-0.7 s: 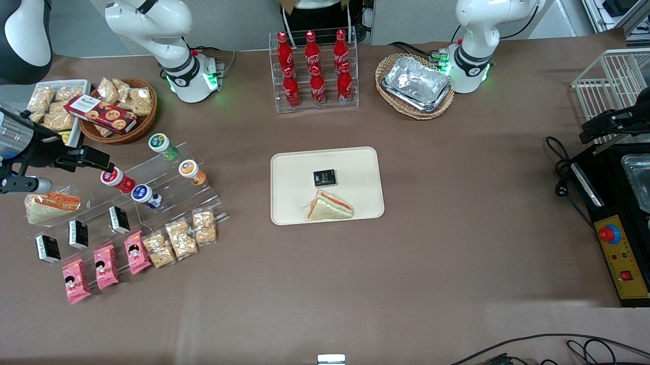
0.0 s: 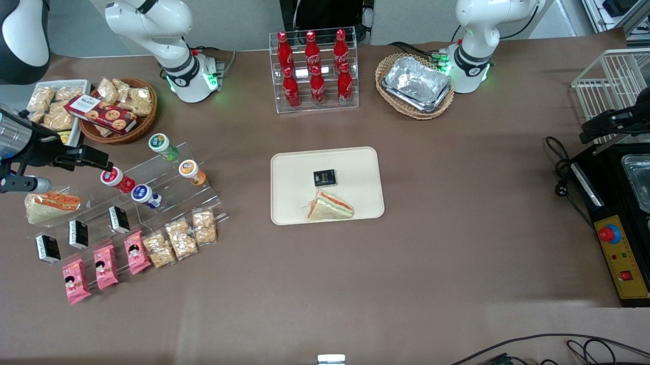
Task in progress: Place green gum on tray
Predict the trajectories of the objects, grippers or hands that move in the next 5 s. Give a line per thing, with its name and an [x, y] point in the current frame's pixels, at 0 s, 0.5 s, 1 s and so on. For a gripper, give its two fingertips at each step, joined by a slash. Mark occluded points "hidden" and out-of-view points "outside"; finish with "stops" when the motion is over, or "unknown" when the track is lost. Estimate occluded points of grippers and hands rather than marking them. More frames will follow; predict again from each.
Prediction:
green gum bottle with white lid: [164, 146] [164, 146] [164, 146] [164, 146] [164, 146] [163, 146] [159, 150] [142, 149] [122, 145] [171, 141] [242, 149]
gripper: [77, 168]/[111, 168] [81, 148]/[114, 148] [119, 140]/[150, 138] [138, 144]/[166, 142] [145, 148]/[173, 145] [149, 147]/[175, 145] [152, 150]/[168, 148] [133, 147]/[151, 144] [105, 143]/[125, 139] [150, 139]/[170, 135] [236, 144]/[255, 143]

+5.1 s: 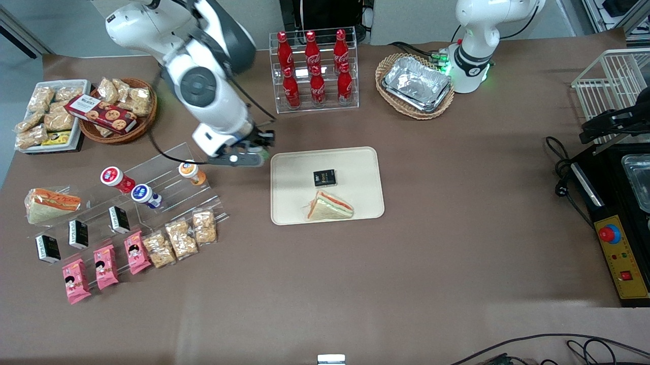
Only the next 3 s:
green gum bottle with white lid: [259, 152] [273, 163] [284, 172] stops
gripper: [250, 147]/[269, 147] [271, 165]/[287, 165] [277, 172]/[293, 172] [280, 173]/[295, 173] [267, 179]/[293, 180] [206, 181]/[234, 182] [135, 171]/[165, 172]

